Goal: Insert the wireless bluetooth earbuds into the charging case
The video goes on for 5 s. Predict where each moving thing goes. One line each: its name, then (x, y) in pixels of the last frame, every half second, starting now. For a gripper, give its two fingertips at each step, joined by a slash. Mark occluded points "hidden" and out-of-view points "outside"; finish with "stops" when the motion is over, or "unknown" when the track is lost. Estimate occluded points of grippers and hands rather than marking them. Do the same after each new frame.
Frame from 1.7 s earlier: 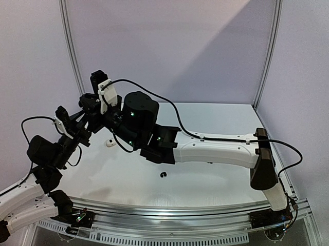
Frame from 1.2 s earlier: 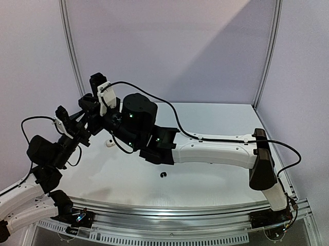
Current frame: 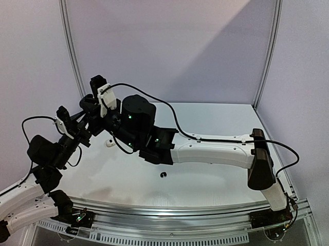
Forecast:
black rounded charging case: (89, 101) (90, 102) (91, 103) (90, 104) (90, 104) (87, 106) (85, 107) (89, 115) (91, 118) stops
black stemmed earbud: hidden hidden hidden hidden (134, 193) (137, 198) (139, 203) (139, 204) (139, 204) (139, 204) hidden
robot's left gripper: (91, 109)/(96, 112) (92, 110)/(96, 113) (92, 110)/(96, 113) (92, 110)/(97, 113) (92, 110)/(96, 113) (93, 114)/(97, 116) (86, 114)/(90, 115) (91, 122)/(95, 124) (93, 125)/(96, 126) (93, 127)/(97, 129) (93, 127)/(96, 129)
robot's right gripper: (83, 103)/(87, 100) (84, 105)/(88, 102) (83, 105)/(88, 103) (82, 107)/(88, 104) (82, 108)/(87, 104) (95, 66)/(105, 62) (127, 172)/(137, 168) (134, 193)/(147, 191) (132, 197)/(146, 196) (133, 193)/(146, 194) (130, 203)/(144, 205)

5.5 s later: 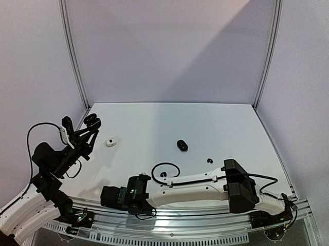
robot's right gripper: (134, 201)/(145, 203) (136, 202)/(143, 204) (138, 199)/(141, 199) (145, 194)/(151, 194) (146, 194)/(155, 193) (142, 186)/(151, 186) (145, 191)/(150, 190) (147, 191)/(153, 191) (148, 192)/(153, 191) (147, 192)/(151, 192) (142, 172)/(146, 172)

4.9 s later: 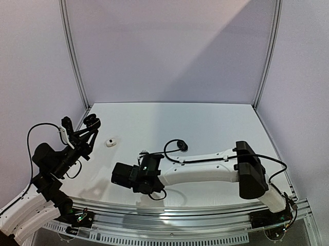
robot's left gripper: (94, 128)/(97, 130) (94, 124)/(97, 126) (91, 118)/(95, 121) stops
robot's right gripper: (146, 180)/(150, 180) (104, 114)/(109, 113) (73, 100)/(78, 97) (73, 103)/(77, 100) (76, 106)/(80, 103) (76, 109)/(80, 106) (78, 111)/(82, 109) (78, 111)/(83, 108) stops

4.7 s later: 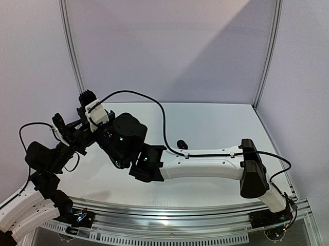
robot's left gripper: (90, 117)/(94, 120) (92, 119)/(95, 122) (92, 119)/(95, 122) (92, 119)/(96, 123) (94, 121)/(97, 125) stops
robot's right gripper: (80, 109)/(84, 106) (82, 112)/(86, 109) (82, 112)/(87, 110) (83, 113)/(87, 110) (84, 115)/(88, 112) (85, 117)/(89, 114) (82, 116)/(86, 113) (82, 116)/(86, 113) (83, 117)/(87, 113) stops

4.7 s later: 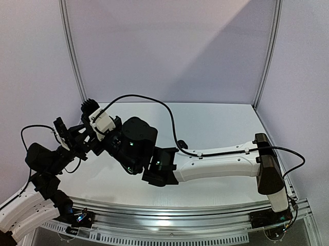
robot's left gripper: (94, 122)/(97, 126) (95, 122)/(98, 126) (96, 124)/(99, 128) (98, 125)/(100, 129) (98, 126)/(101, 130) stops

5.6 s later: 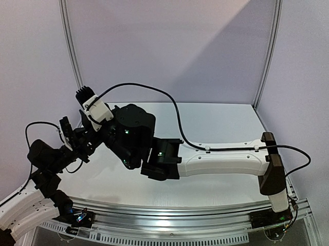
black rounded charging case: hidden hidden (106, 126) (132, 140) (144, 128) (141, 131) stops
robot's left gripper: (101, 126)/(103, 131) (106, 129)/(109, 135) (106, 123)/(108, 130) (129, 145)/(130, 144) (143, 129)/(144, 127) (140, 133)/(141, 130) (138, 136)/(142, 124) (131, 128)/(140, 116) (125, 110)/(134, 102) (121, 112)/(130, 106) (117, 102)/(123, 106)
robot's right gripper: (81, 112)/(89, 105) (98, 103)/(111, 97) (103, 133)/(123, 125) (167, 126)/(188, 127) (202, 125)/(219, 129) (186, 131)/(203, 131) (185, 125)/(202, 126) (182, 134)/(200, 132) (179, 144)/(194, 140) (179, 147)/(188, 144) (176, 144)/(181, 141)

